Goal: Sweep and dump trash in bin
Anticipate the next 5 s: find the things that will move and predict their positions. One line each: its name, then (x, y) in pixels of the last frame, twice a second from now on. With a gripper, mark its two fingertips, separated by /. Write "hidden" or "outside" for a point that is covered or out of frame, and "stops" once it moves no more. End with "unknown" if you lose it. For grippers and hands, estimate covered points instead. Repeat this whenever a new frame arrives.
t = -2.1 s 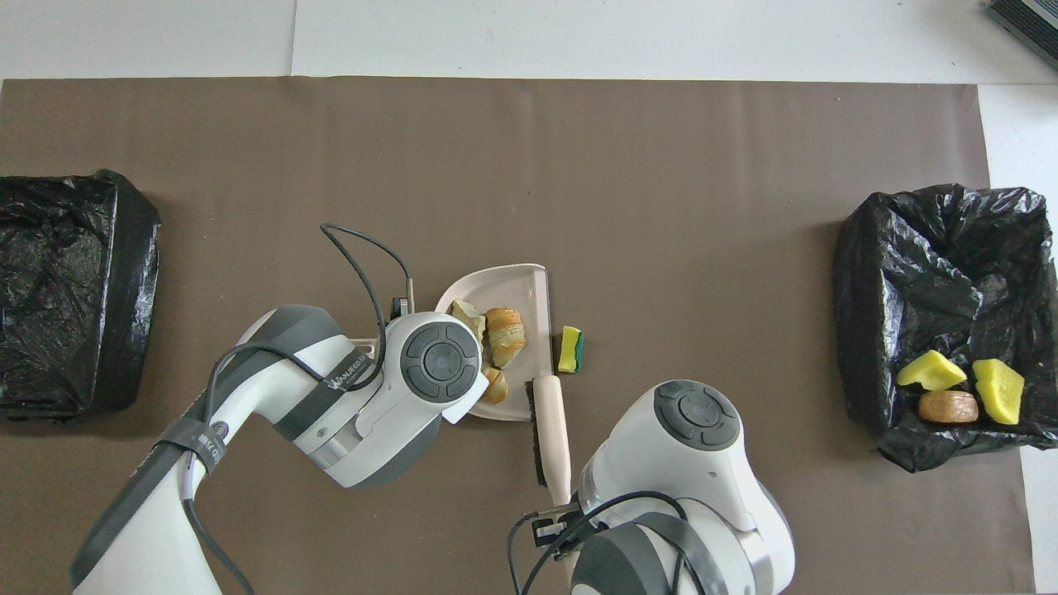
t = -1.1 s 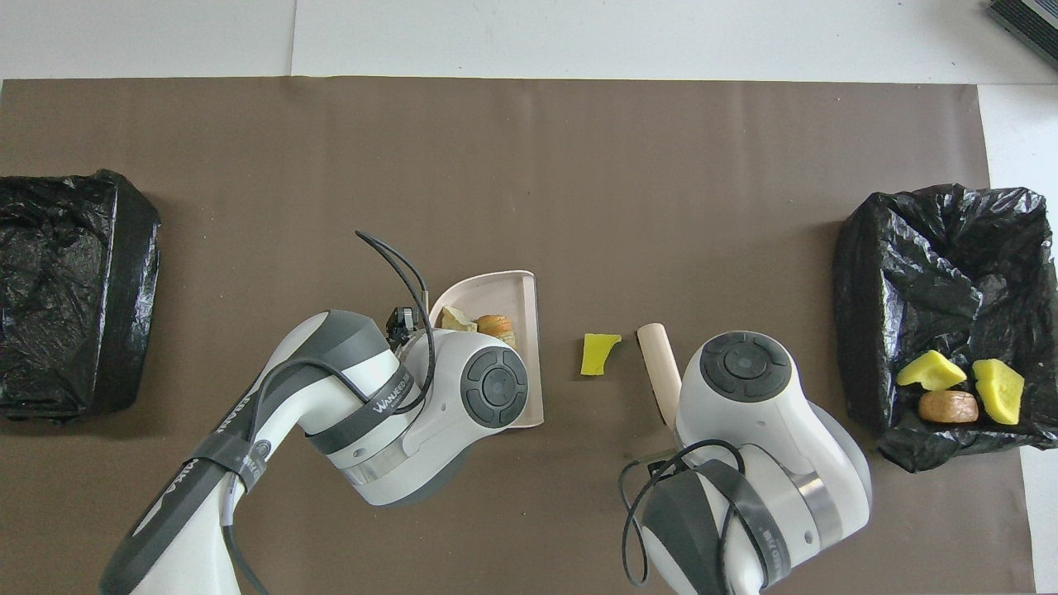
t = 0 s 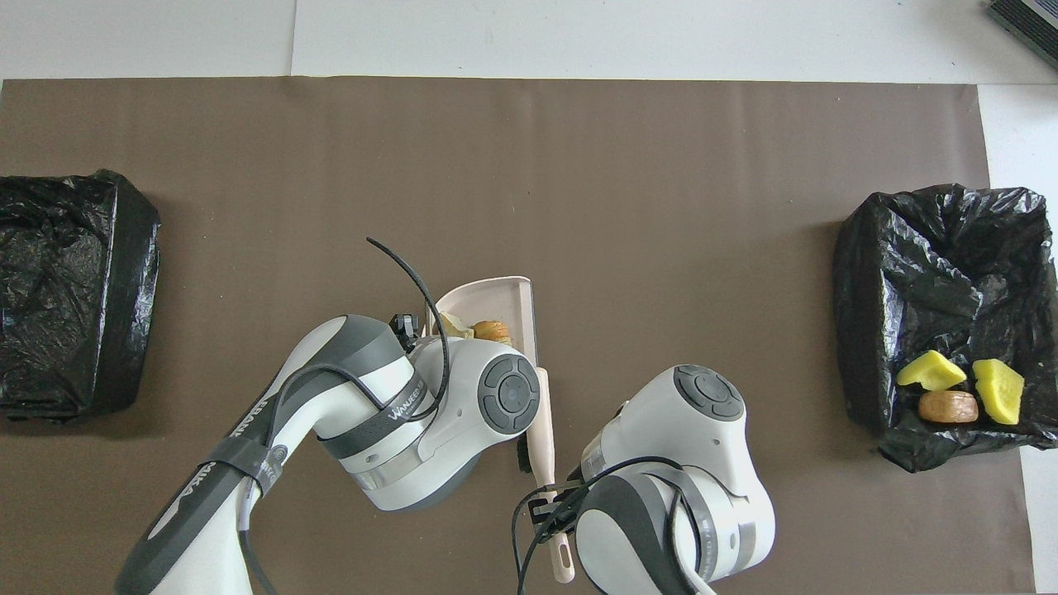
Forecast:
beige dustpan: (466, 355) (458, 334) (426, 319) (362, 284) (221, 250) (37, 255) (2, 264) hidden hidden hidden (20, 226)
beige hand brush: (547, 468) (541, 474) (523, 511) (535, 517) (554, 513) (549, 510) stops
yellow sponge piece: hidden (501, 385) (461, 371) (398, 340) (275, 310) (86, 316) (7, 325) (9, 327) (48, 324) (64, 322) (64, 322)
golden bread piece: (491, 345) (483, 324) (451, 309) (390, 277) (251, 244) (73, 246) hidden hidden (31, 283) (31, 283) hidden
pale bread piece: (455, 337) (445, 316) (413, 301) (347, 268) (204, 239) (21, 248) hidden hidden (3, 264) (3, 264) hidden
striped croissant piece: hidden hidden (420, 359) (353, 325) (223, 300) (53, 309) hidden hidden (5, 331) stops
robot's left gripper: (384, 371)/(384, 350) (374, 346)/(374, 326) (337, 325)/(337, 305) (265, 290)/(265, 269) (113, 275)/(108, 250) outside outside outside outside outside outside
robot's right gripper: (559, 532)/(543, 535) (559, 548)/(542, 551) outside outside (565, 589)/(547, 589) (561, 578)/(544, 579) (566, 566)/(531, 570) (593, 499)/(525, 503) (689, 407)/(614, 399) (832, 323)/(752, 308) (970, 324)/(884, 319)

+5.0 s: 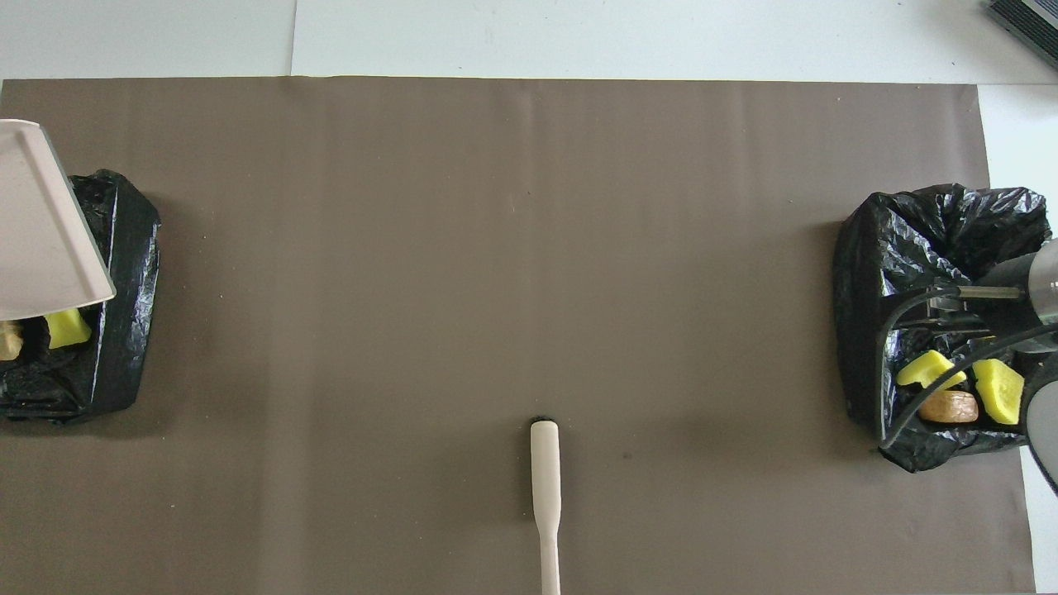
beige dustpan: (20, 226) (121, 199) (219, 168) (309, 156) (404, 156) (465, 166) (533, 182) (522, 209) stops
robot's left gripper: outside (22, 277)/(3, 256) (169, 264)/(147, 250) (315, 235)/(291, 233) (425, 245)/(403, 246) (478, 248)/(457, 249) (537, 260)/(518, 259) (526, 276)/(503, 275) (538, 265)/(481, 263) (438, 209)/(367, 208) (237, 215)/(146, 207)
robot's right gripper: (970, 324)/(884, 319) (1011, 325)/(925, 324) (1022, 314)/(934, 313) (1042, 318)/(951, 318) outside/(971, 324) outside/(970, 324) outside/(968, 320) (1053, 323)/(955, 319) outside/(978, 298) stops

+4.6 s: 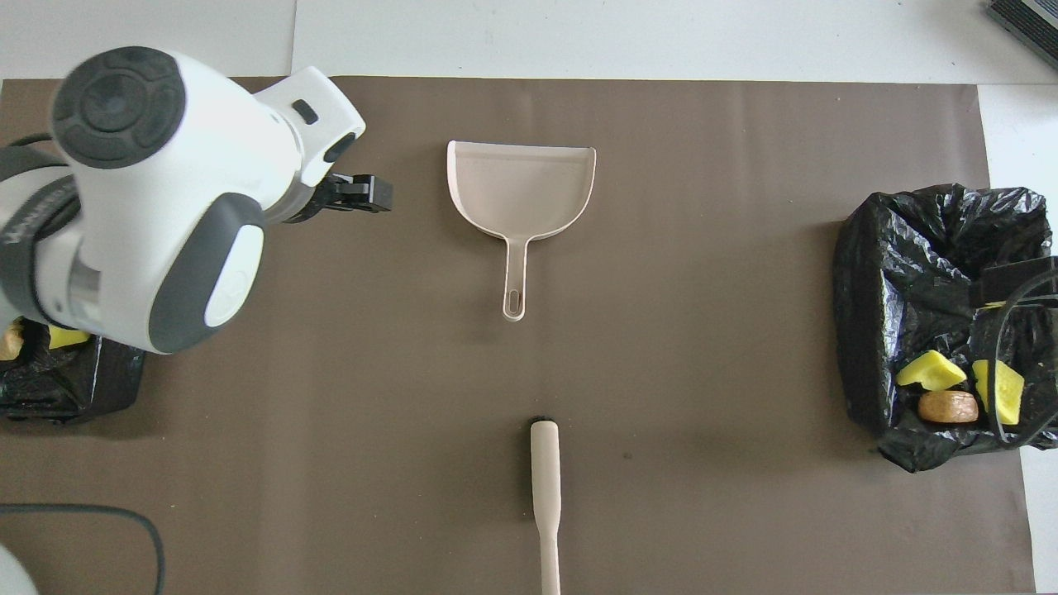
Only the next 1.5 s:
robot's left gripper: (369, 202)/(292, 198) (196, 222)/(100, 211) (70, 239)/outside (64, 278)/outside

